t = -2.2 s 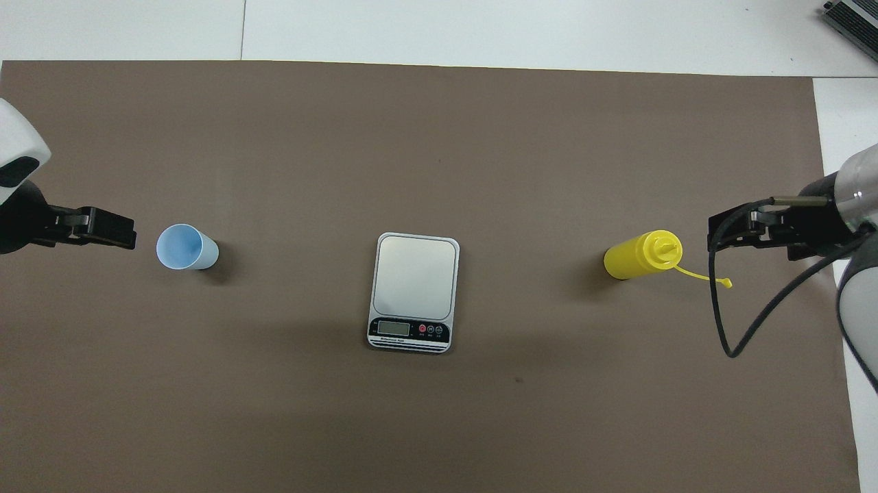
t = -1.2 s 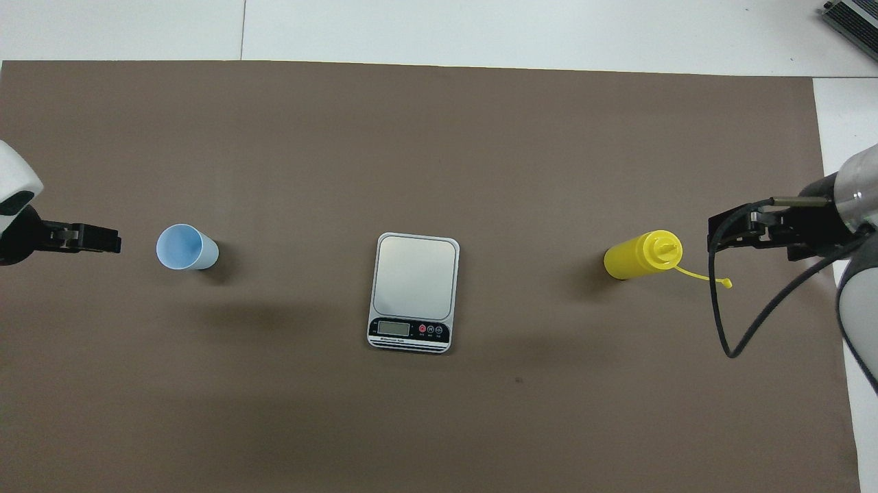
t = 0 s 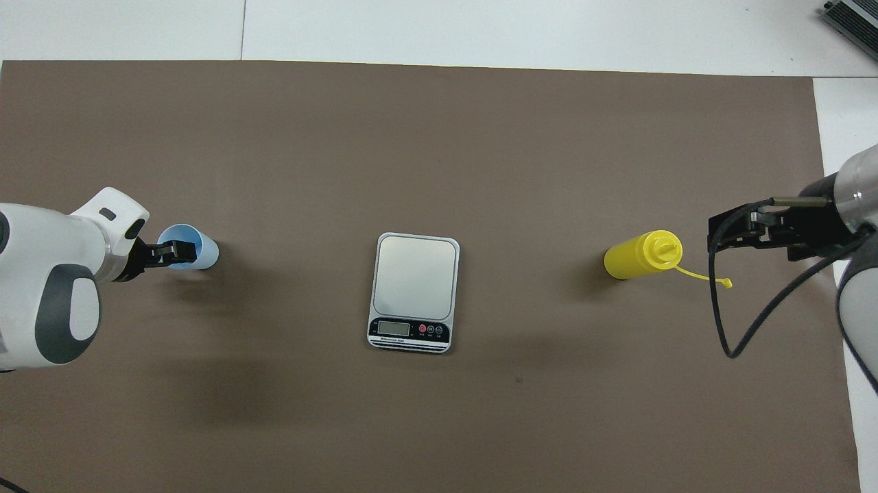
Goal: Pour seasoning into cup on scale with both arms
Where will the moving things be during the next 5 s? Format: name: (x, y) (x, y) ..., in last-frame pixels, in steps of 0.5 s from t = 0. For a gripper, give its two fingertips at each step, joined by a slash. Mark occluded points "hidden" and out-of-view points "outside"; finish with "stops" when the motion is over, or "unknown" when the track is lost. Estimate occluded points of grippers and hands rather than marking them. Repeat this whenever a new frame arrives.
light blue cup: (187, 248) (185, 253) (162, 221) (249, 216) (366, 235) (403, 261) (414, 268) stops
robot's left gripper: (187, 254)/(139, 264) (171, 258)/(160, 260) (131, 223)/(129, 223) (217, 216)/(215, 216) (353, 237)/(351, 237) (383, 261)/(382, 262) (396, 269)/(394, 269) (404, 269)/(392, 271) (366, 232)/(312, 245) (227, 219)/(164, 224) (133, 215)/(62, 215)
robot's right gripper: (789, 251)/(714, 243) (789, 251)/(714, 243) (789, 251)/(714, 243) (789, 251)/(714, 244) (789, 251)/(714, 244) (795, 250)/(720, 241) (778, 239)/(708, 231) (773, 237)/(706, 237) (784, 255)/(728, 265) (778, 275)/(739, 300) (746, 275)/(722, 308)

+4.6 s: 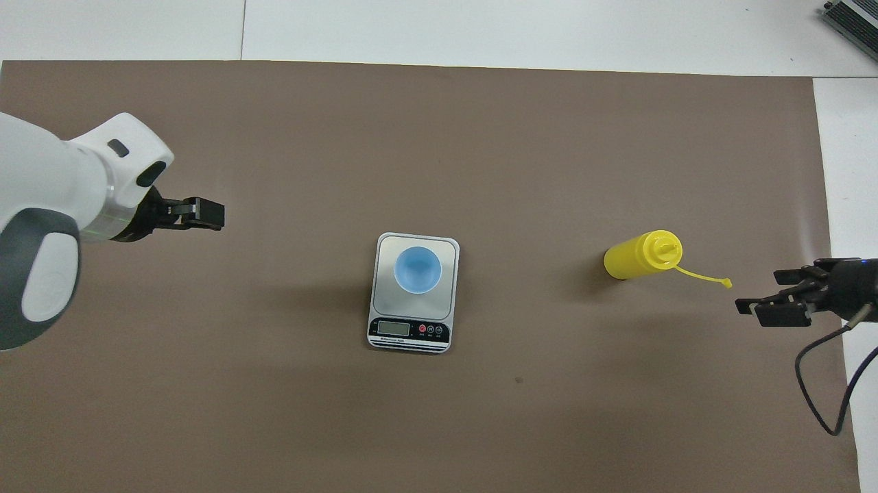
yellow squeeze bottle: (642, 255) (642, 255) (638, 254) (634, 251) (620, 244) (592, 229) (561, 218) (535, 210) (524, 203) (502, 204) (491, 218)
robot's left gripper: (208, 220)/(144, 223) (122, 214)/(49, 213) (103, 229)/(26, 226) (96, 228)/(17, 225) (102, 233)/(23, 236) stops
robot's right gripper: (775, 277)/(739, 303) (740, 272)/(717, 305) (675, 249)/(656, 286) (635, 233)/(611, 270) (616, 231)/(598, 256) (584, 210)/(569, 233) (565, 196)/(551, 221) (538, 194)/(526, 221) (522, 181)/(516, 211) (480, 191)/(486, 221) (473, 191)/(484, 220)

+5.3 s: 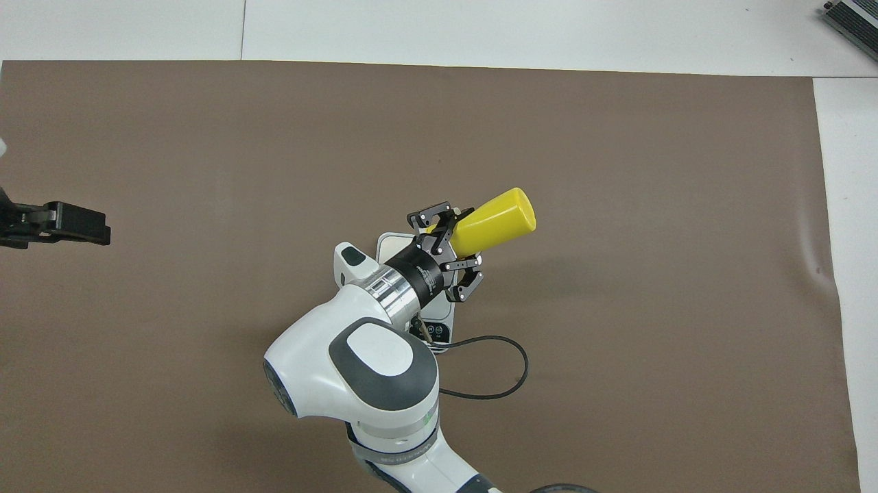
yellow squeeze bottle: (484, 226) (497, 244) (492, 241) (506, 240) (579, 236) (575, 211) (589, 211) (596, 223) (600, 227) (604, 227) (616, 234)
robot's right gripper: (472, 210)/(485, 238) (482, 226)/(495, 253) (478, 224)/(492, 250) (528, 213)/(529, 243) (578, 221)/(566, 250) (573, 198)/(559, 222) (582, 199)/(568, 221) (587, 213)/(575, 231) (604, 203)/(580, 240) (621, 202)/(596, 239) (640, 215)/(620, 256)

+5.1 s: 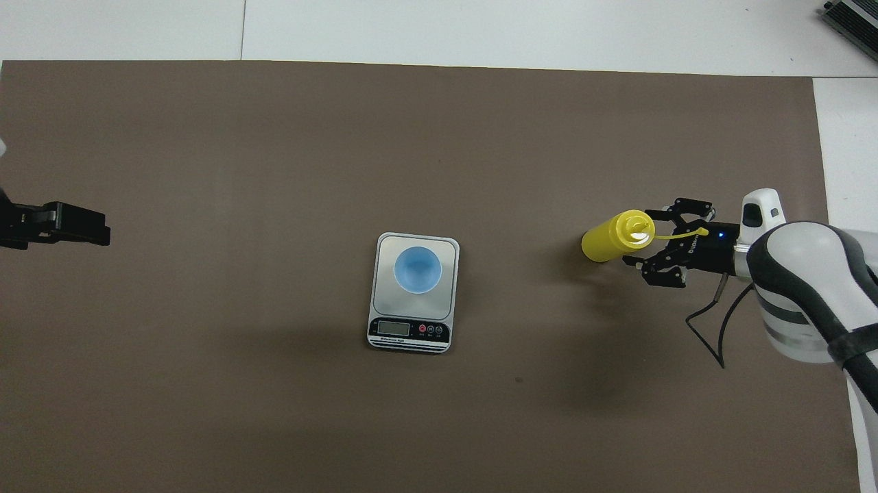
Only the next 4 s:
robot's right gripper: (645, 216)/(626, 258) (695, 214)/(680, 261) (748, 204)/(725, 253) (704, 208)/(661, 253) (699, 210)/(635, 234) (738, 233)/(669, 236) (734, 242)/(666, 240) (739, 229)/(669, 230) (740, 234)/(670, 235)

